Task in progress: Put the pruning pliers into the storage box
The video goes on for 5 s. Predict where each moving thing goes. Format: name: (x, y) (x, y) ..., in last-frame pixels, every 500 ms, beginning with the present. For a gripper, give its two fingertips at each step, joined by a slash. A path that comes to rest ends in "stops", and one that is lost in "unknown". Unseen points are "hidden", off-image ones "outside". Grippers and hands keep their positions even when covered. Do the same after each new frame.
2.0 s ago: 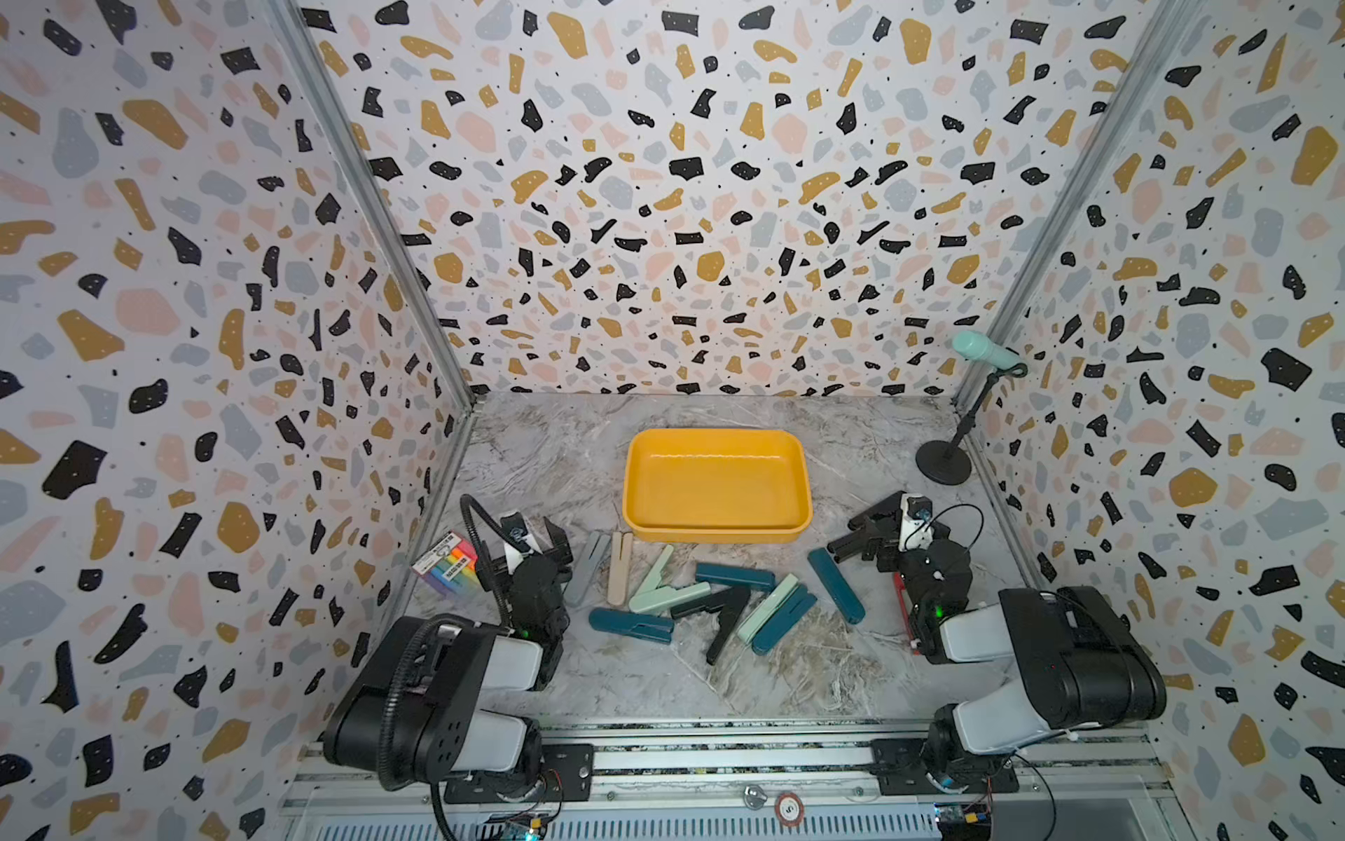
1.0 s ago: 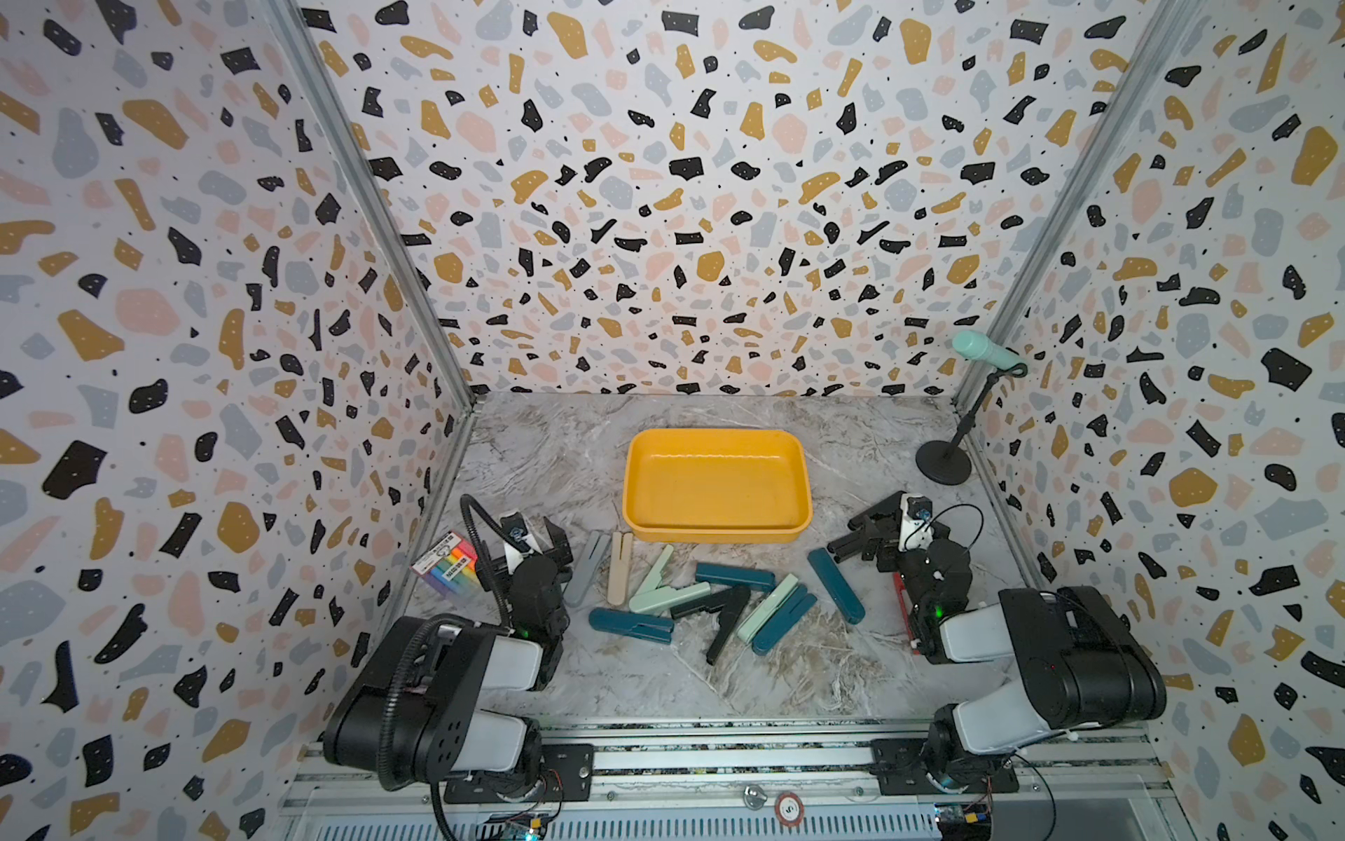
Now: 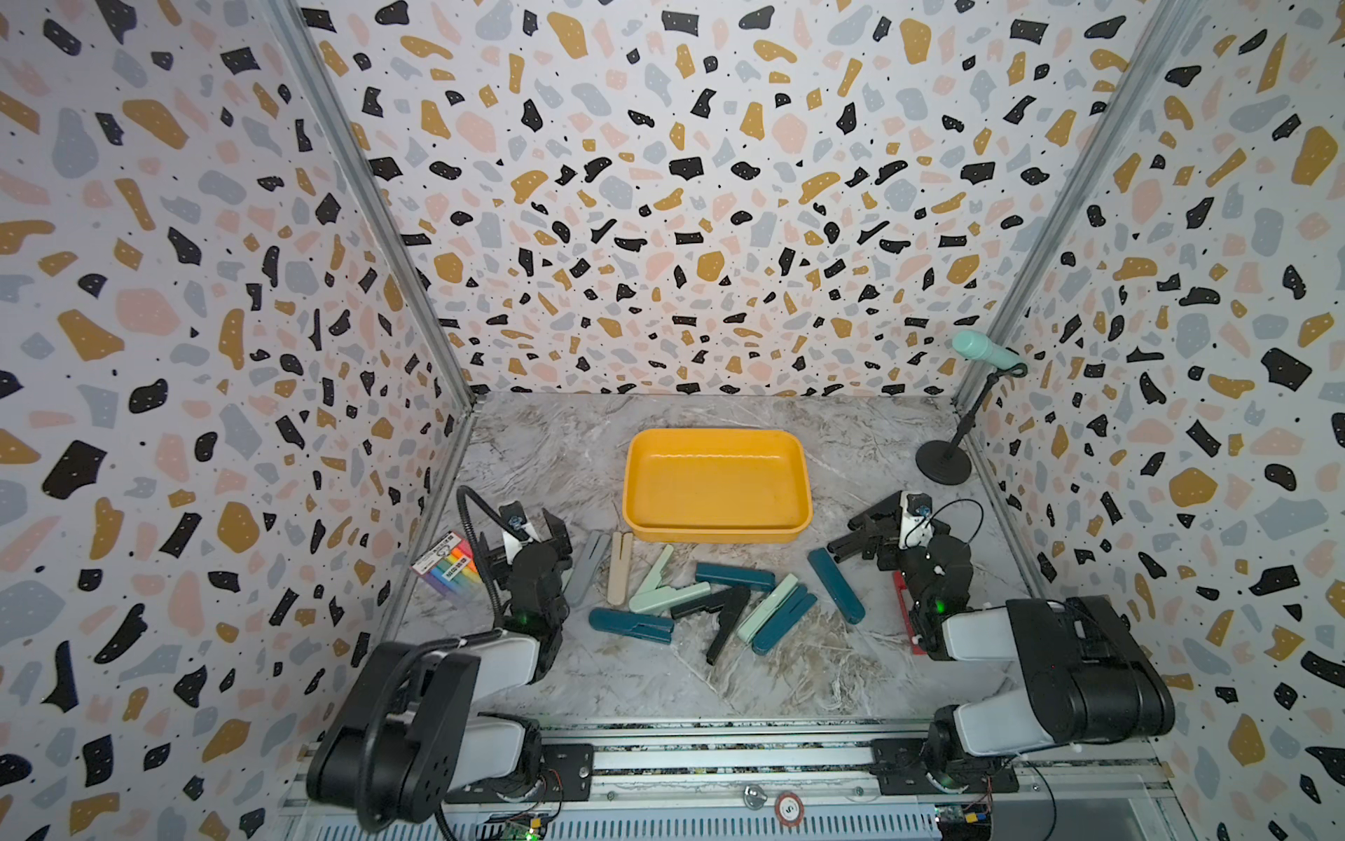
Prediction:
closed black pruning pliers: (860, 538) (860, 538) (860, 538) (860, 538) (857, 536) (855, 538) (848, 543) (840, 548) (838, 553) (825, 499) (767, 454)
left gripper: (481, 538)/(548, 511) (510, 529)/(585, 506) (533, 521)/(613, 502) (530, 521)/(609, 502) (525, 524)/(605, 500) (523, 526)/(601, 502) (523, 526)/(601, 502) (523, 525)/(601, 502) (523, 521)/(601, 498) (540, 493)/(618, 476) (576, 467)/(647, 458)
right gripper: (881, 542)/(941, 524) (891, 530)/(923, 506) (894, 520)/(903, 493) (868, 526)/(878, 496) (851, 538)/(853, 511) (868, 545)/(849, 524) (860, 546)/(839, 537) (851, 545)/(828, 541) (849, 549)/(828, 547) (836, 504)/(815, 499) (780, 460)/(759, 456)

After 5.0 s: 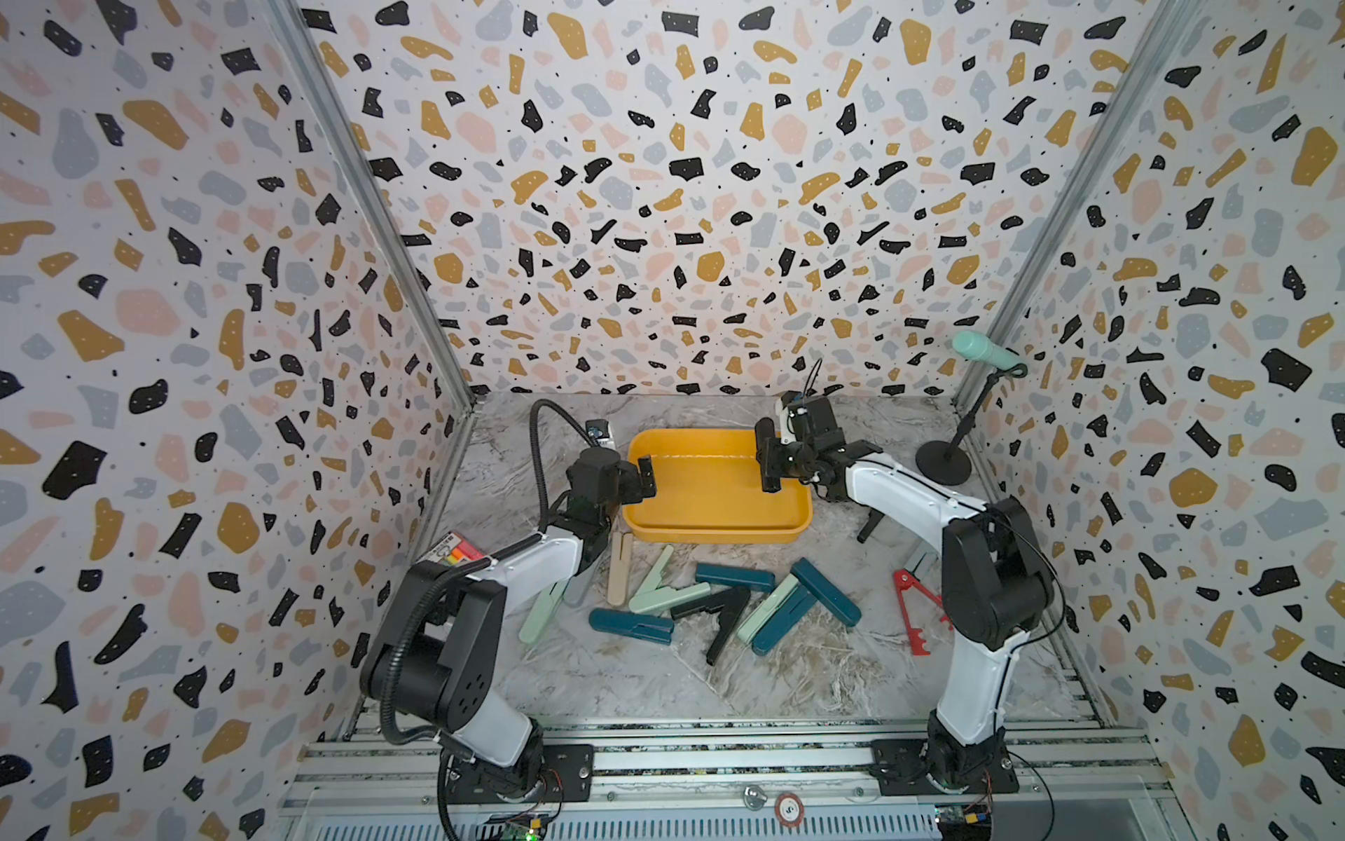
closed black pruning pliers: (767, 454) (778, 480) (786, 477) stops
left gripper: (576, 467)/(647, 458) (620, 474)/(658, 479) (628, 474)/(662, 477) (622, 475)/(656, 476) (615, 475)/(650, 473) (607, 477)/(646, 471) (593, 484)/(650, 474) (579, 491)/(655, 477) stops
right gripper: (780, 460)/(759, 456) (789, 483)/(768, 478) (796, 479)/(774, 475) (800, 481)/(775, 477) (804, 481)/(774, 477) (809, 491)/(776, 485) (817, 536)/(787, 524) (826, 582)/(798, 562) (835, 602)/(810, 583) stops

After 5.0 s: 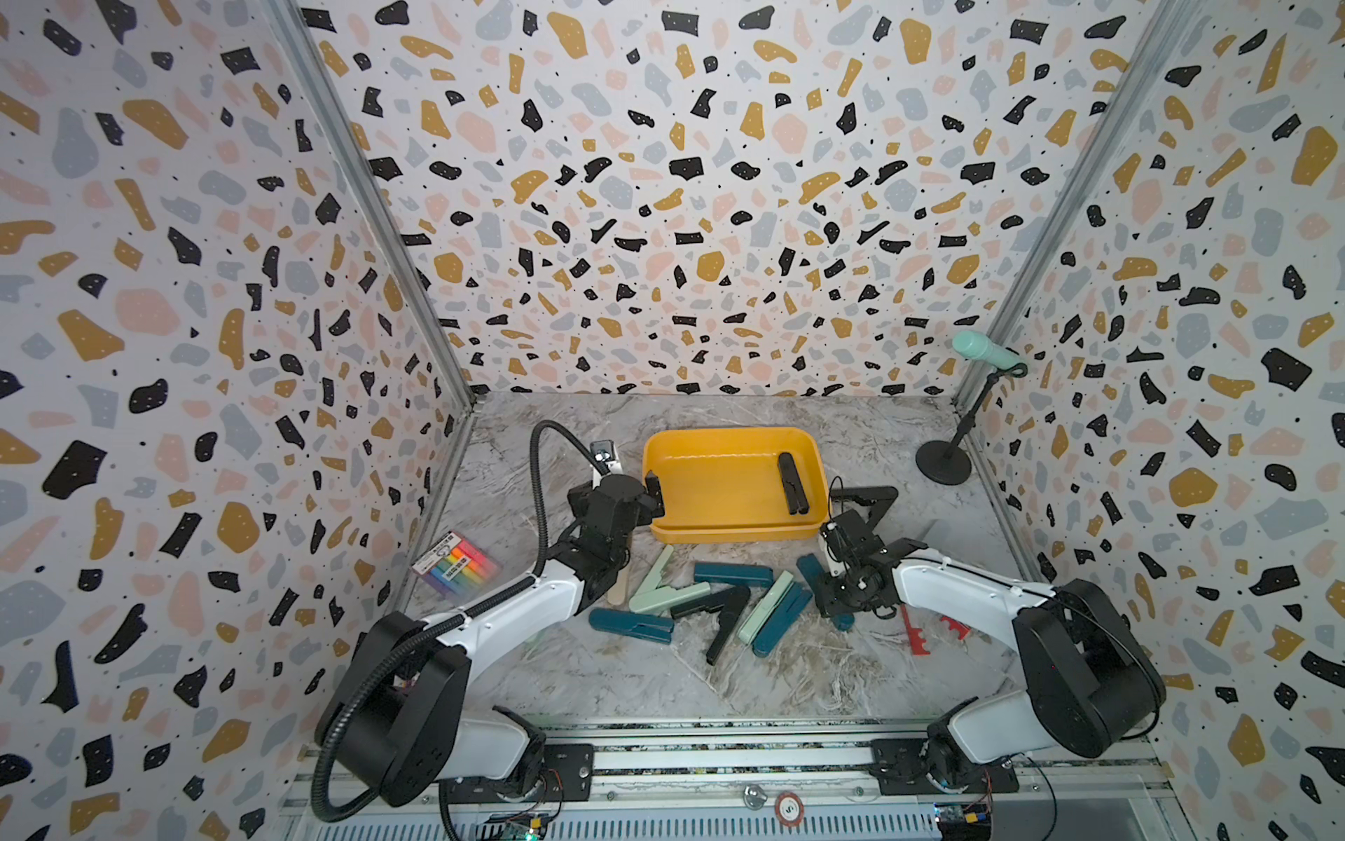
teal pruning pliers: (826, 591) (830, 589) (830, 589) (830, 589) (830, 587) (832, 547) (775, 478) stops
right gripper: (838, 599)/(815, 589) (843, 593)/(820, 587) (845, 580)/(820, 574) (843, 593)/(817, 589) (843, 591)/(817, 587) (847, 555)/(822, 553) (788, 488)/(764, 484) (778, 483)/(755, 479) (776, 488)/(752, 484) (781, 489)/(753, 485) (788, 490)/(757, 488)

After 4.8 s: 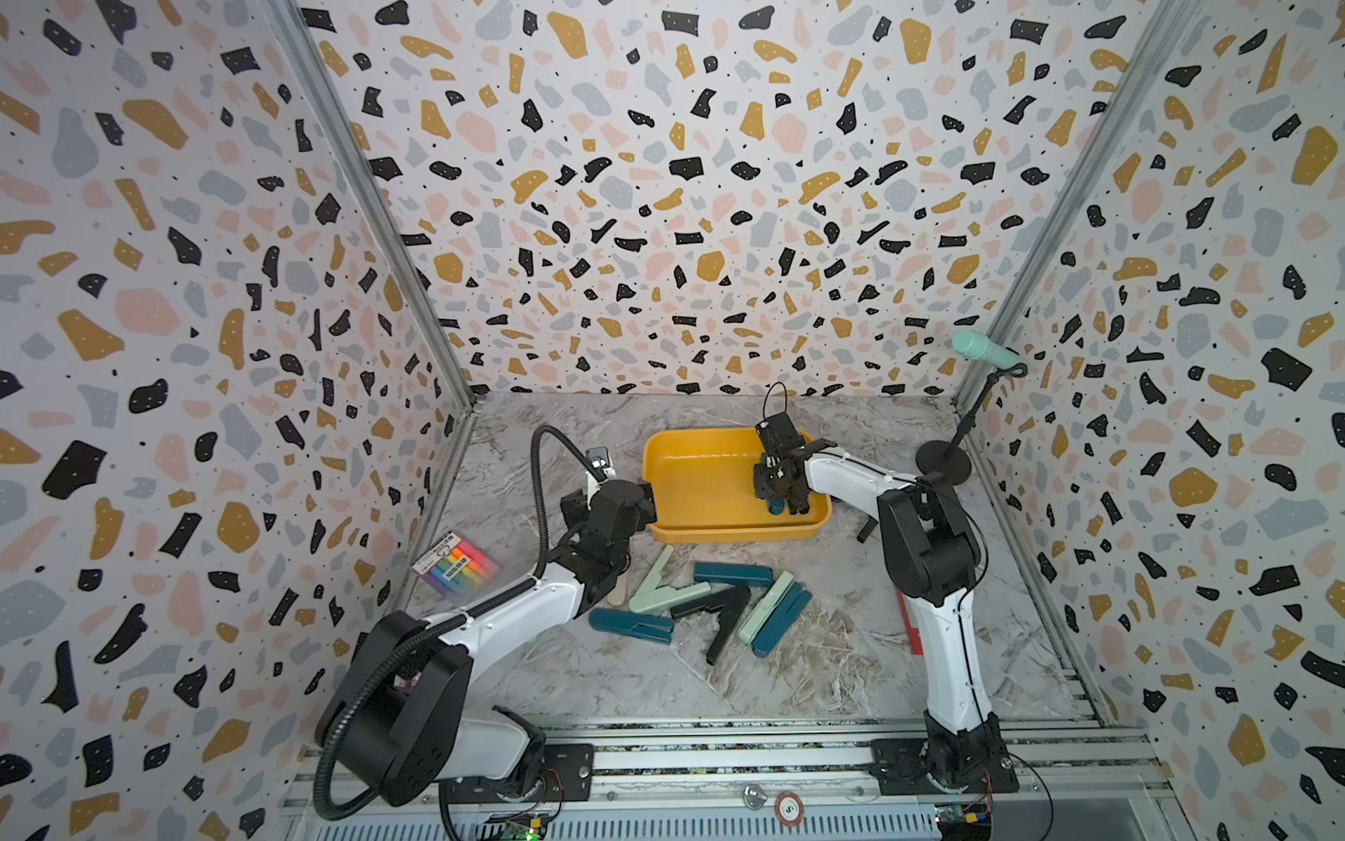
left gripper: (565, 498)/(647, 484) (563, 496)/(645, 481) (571, 501)/(653, 487) (607, 516)/(678, 509) (712, 564)/(740, 561) (741, 586)/(752, 559) (740, 589)/(748, 559) (735, 589)/(740, 559) stops
right gripper: (786, 490)/(757, 488) (790, 490)/(759, 488) (802, 482)/(775, 475) (820, 480)/(799, 467) (845, 496)/(830, 475) (847, 500)/(833, 479) (852, 502)/(838, 481) stops

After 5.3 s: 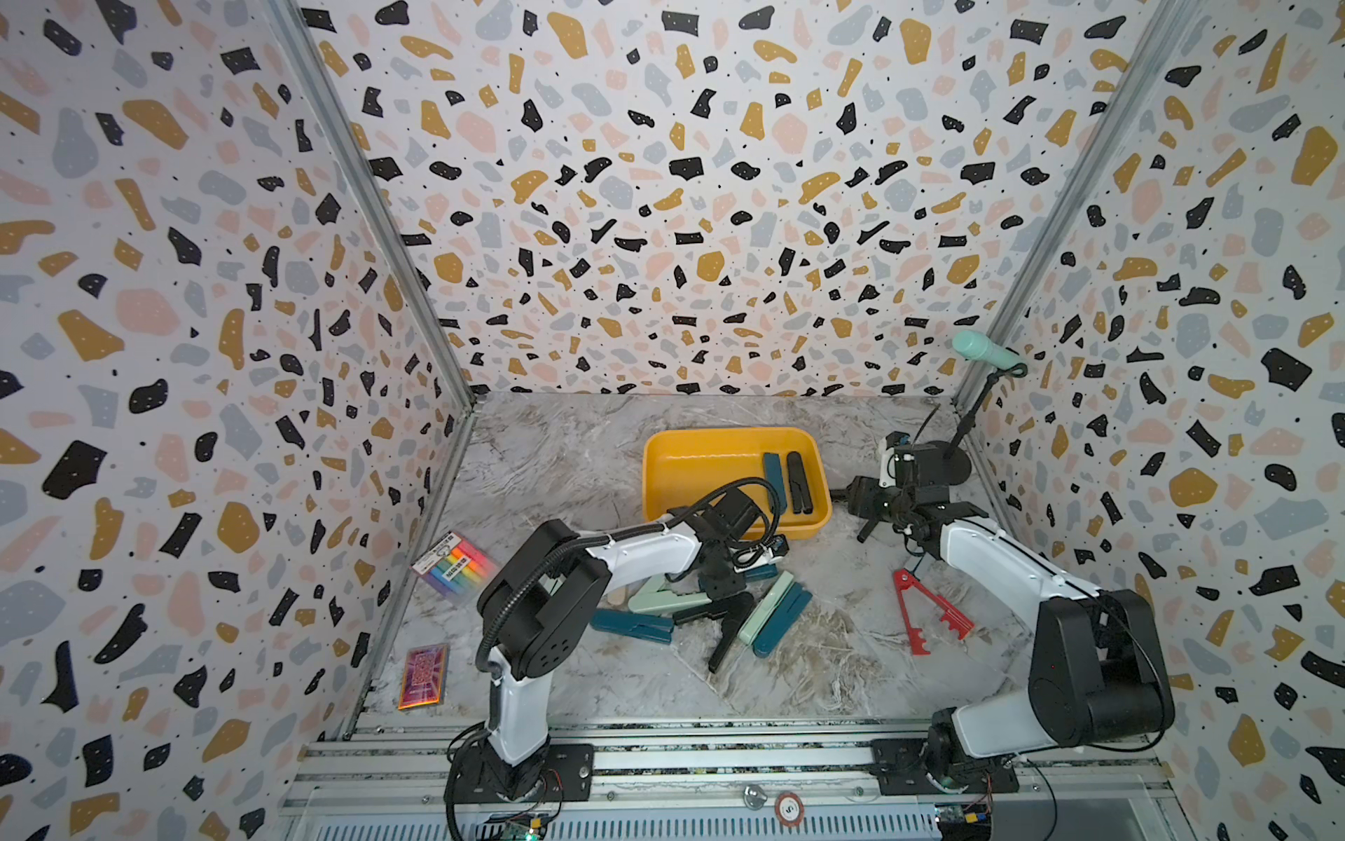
teal pruning pliers: (738, 572) (754, 549) (756, 501) (746, 485) (742, 487) (746, 484) (741, 487) (734, 485) (710, 483) stops
left gripper: (733, 582)/(731, 563) (748, 563)/(742, 542) (757, 517)/(740, 504) (752, 496)/(732, 490) (752, 496)/(729, 493) (756, 493)/(733, 493) (752, 496)/(729, 496) (747, 494)/(721, 494) (725, 492)/(695, 495) stops

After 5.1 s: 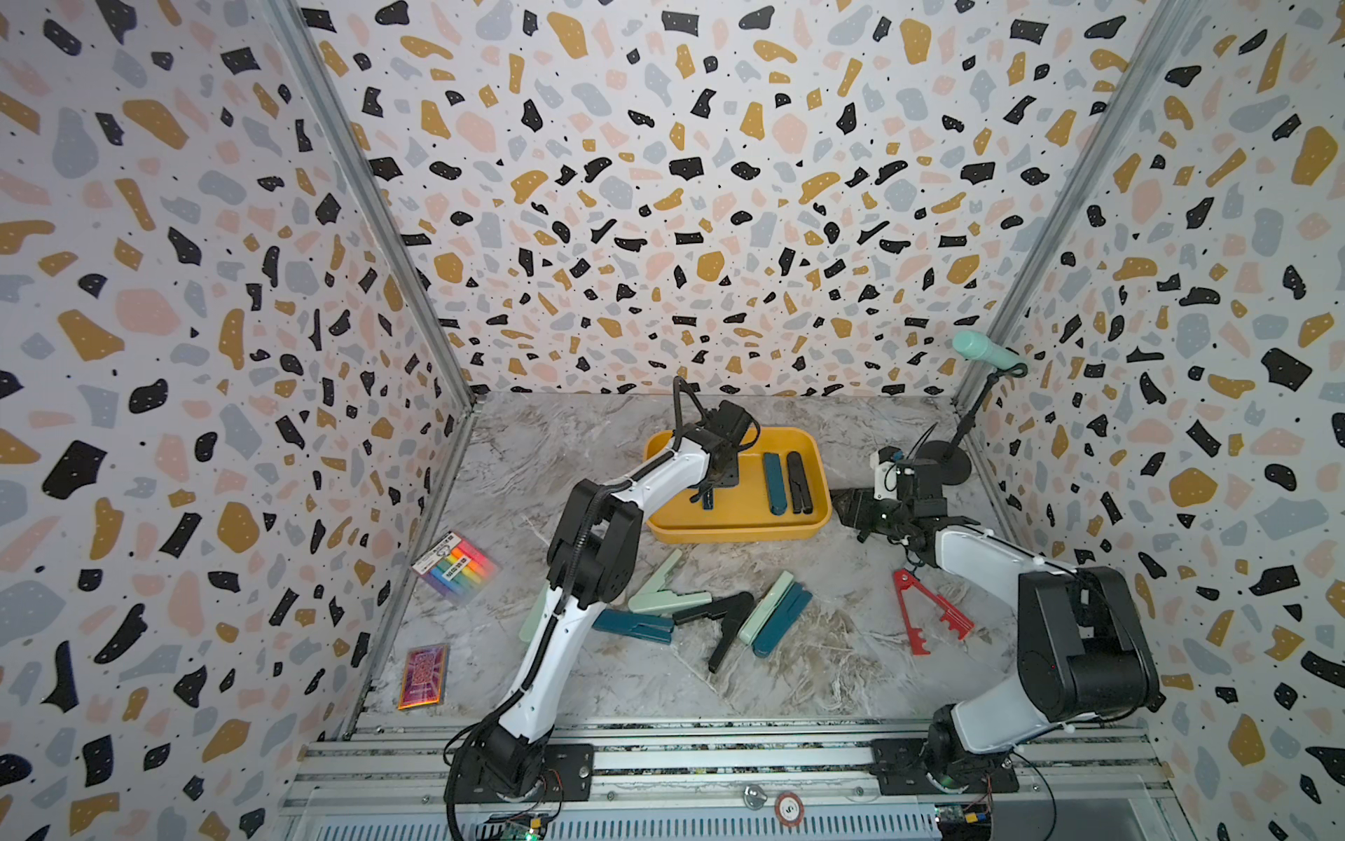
teal pruning pliers: (706, 481) (706, 481) (706, 481) (706, 481) (706, 481) (711, 481) (730, 481) (757, 479) (767, 479) stops
left gripper: (727, 486)/(693, 492) (725, 471)/(691, 481) (722, 480)/(687, 495) (721, 495)/(685, 511) (721, 498)/(685, 515) (724, 501)/(687, 515) (739, 502)/(703, 514) (761, 500)/(727, 513) (769, 500)/(733, 513) (760, 495)/(725, 512) (752, 490)/(716, 511)
right gripper: (849, 524)/(834, 500) (849, 524)/(834, 500) (849, 524)/(835, 500) (849, 524)/(836, 500) (849, 524)/(836, 500) (850, 524)/(836, 500) (851, 524)/(837, 501) (851, 526)/(838, 502) (851, 526)/(838, 502) (843, 545)/(830, 522) (835, 564)/(821, 541)

